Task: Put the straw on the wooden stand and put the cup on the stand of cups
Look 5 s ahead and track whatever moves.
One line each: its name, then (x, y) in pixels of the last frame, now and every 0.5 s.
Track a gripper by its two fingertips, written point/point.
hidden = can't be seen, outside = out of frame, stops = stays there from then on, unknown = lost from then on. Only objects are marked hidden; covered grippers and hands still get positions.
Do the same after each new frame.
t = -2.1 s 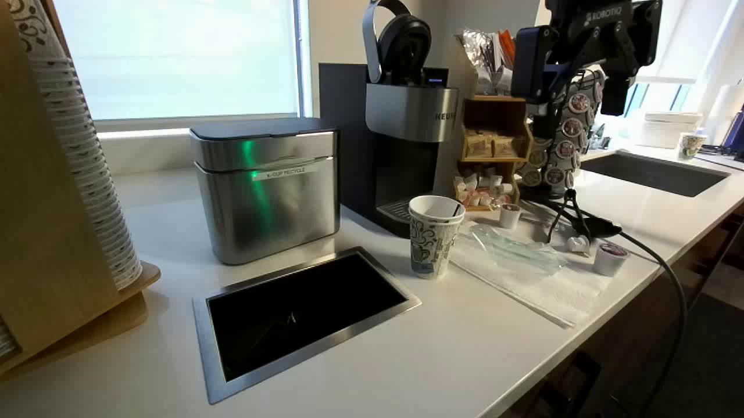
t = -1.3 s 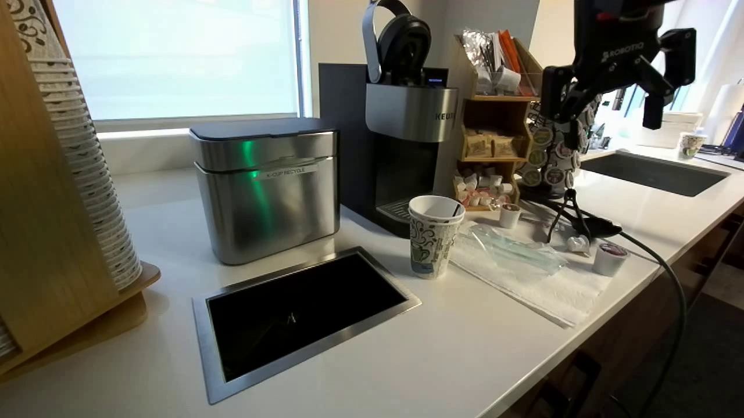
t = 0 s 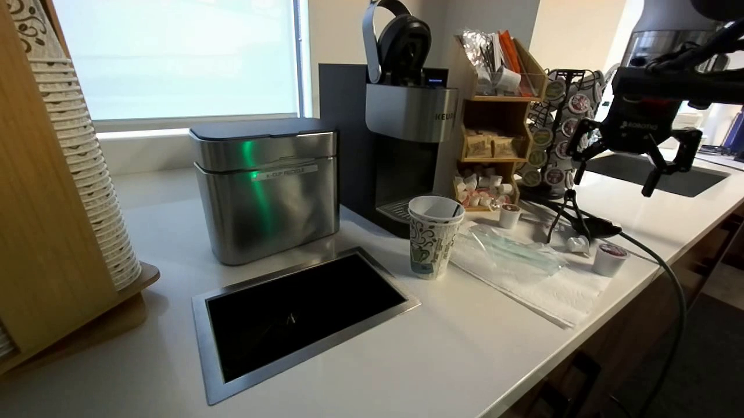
white paper-wrapped straw: (595, 219) (595, 219) (595, 219) (595, 219) (595, 219) (595, 219) (595, 219) (595, 219) (595, 219) (597, 214) (600, 199)
gripper: (642, 194)/(578, 184) (640, 193)/(578, 182) (694, 210)/(631, 203) (701, 211)/(641, 206) (682, 210)/(629, 207) (663, 218)/(612, 212) (656, 217)/(606, 211) (632, 215)/(585, 208) (616, 225)/(586, 220) (606, 225)/(598, 224) (607, 215)/(606, 215)

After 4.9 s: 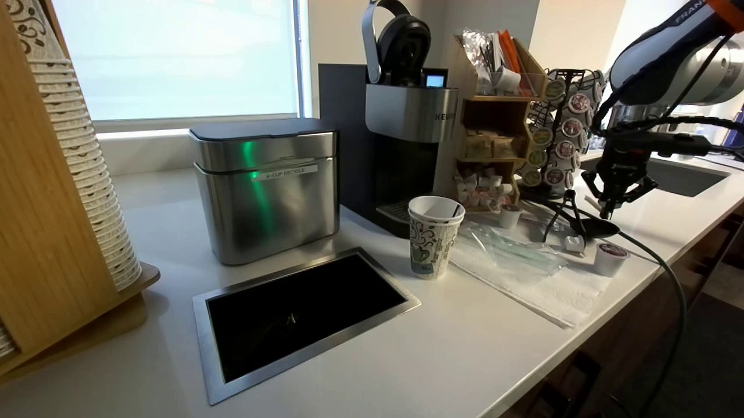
white paper-wrapped straw: (599, 207) (600, 153) (596, 99) (607, 72) (573, 14) (546, 12) (520, 17) (507, 34) (501, 51) (498, 59) (498, 62)
gripper: (606, 219)/(604, 219) (613, 177)/(612, 177) (604, 129)/(603, 129) (613, 109)/(612, 109) (572, 37)/(571, 37) (553, 20)/(552, 20) (516, 37)/(515, 37) (515, 43)/(510, 44) (527, 43)/(502, 48) (549, 27)/(510, 31) (552, 41)/(510, 36)

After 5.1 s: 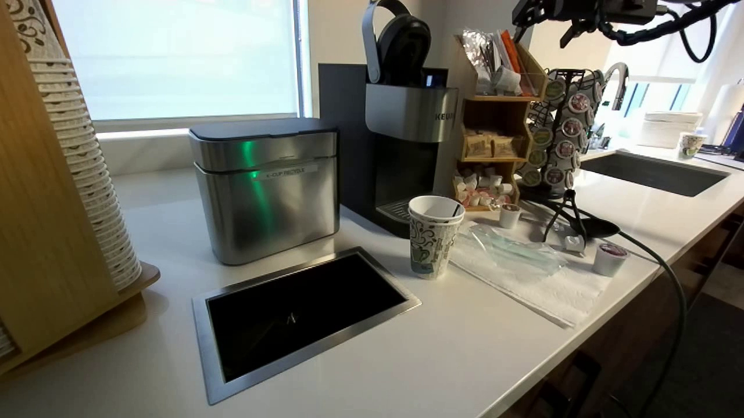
white coffee pod with green lid: (508, 81) (508, 81) (508, 81) (508, 81) (508, 81) (508, 81) (511, 81) (512, 60) (536, 32) (585, 30) (608, 43)
gripper: (559, 44)/(517, 40) (567, 49)/(522, 48) (547, 55)/(511, 53) (528, 54)/(494, 50) (519, 56)/(495, 54) (513, 65)/(500, 64) (506, 66)/(505, 66) (507, 45)/(506, 45) (538, 5)/(538, 4) (596, 14)/(595, 14) (626, 21)/(626, 20)

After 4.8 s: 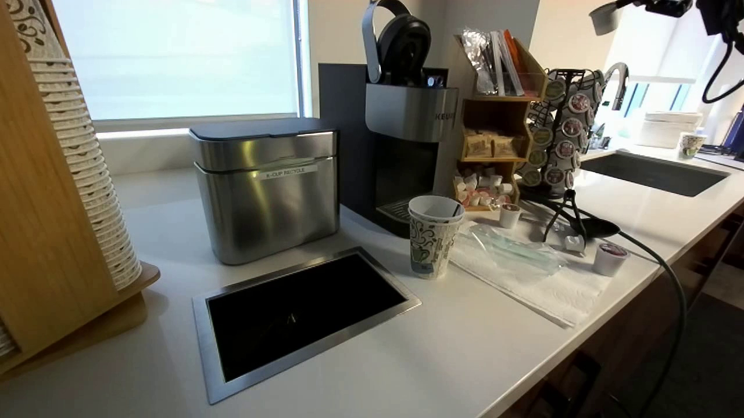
white coffee pod with green lid: (604, 19) (614, 79) (618, 91) (624, 83) (623, 74) (608, 74) (593, 72) (581, 71) (577, 73) (581, 77) (574, 77)
gripper: (617, 4)/(617, 3) (626, 68)/(626, 68) (630, 80)/(630, 80) (649, 73)/(649, 72) (637, 61)/(637, 60) (619, 65)/(618, 65) (604, 63)/(603, 63) (592, 64)/(592, 63) (588, 65)/(588, 65) stops

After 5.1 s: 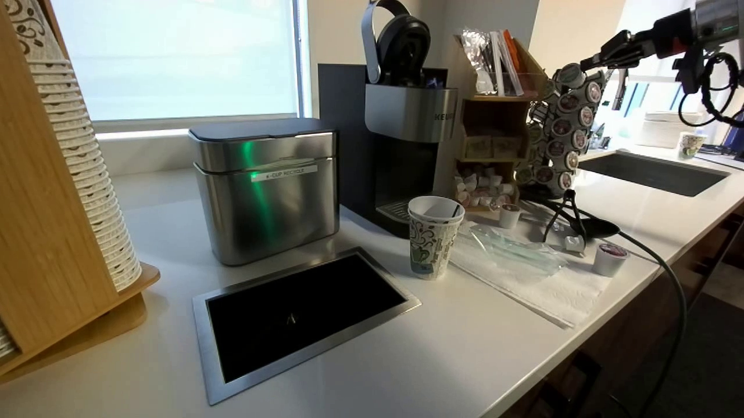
white coffee pod with green lid: (572, 77) (552, 69) (563, 69) (567, 66) (569, 62) (572, 59) (563, 49) (548, 55) (545, 61) (550, 65) (555, 66)
gripper: (580, 69)/(580, 69) (561, 64)/(561, 64) (579, 64)/(579, 64) (576, 62)/(576, 62) (584, 51)/(583, 51) (583, 52)/(583, 52) (574, 42)/(574, 41) (556, 49)/(555, 49) (555, 56)/(555, 56) (559, 59)/(559, 59) (566, 60)/(566, 60)

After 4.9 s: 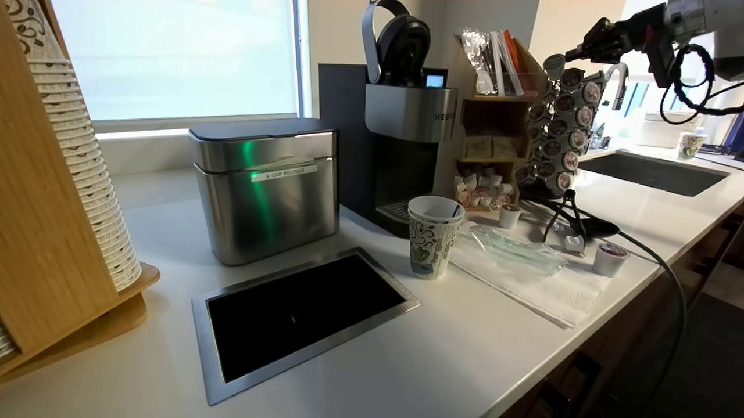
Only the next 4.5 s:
white coffee pod with green lid: (555, 66) (560, 61) (557, 44) (541, 48) (554, 62) (561, 73) (565, 77) stops
gripper: (565, 60)/(565, 60) (572, 58)/(571, 57) (568, 33)/(568, 33) (550, 41)/(550, 41) (568, 54)/(568, 54) (571, 66)/(571, 66) (576, 71)/(576, 71) (577, 68)/(577, 68) (579, 67)/(579, 66) (582, 73)/(578, 71)

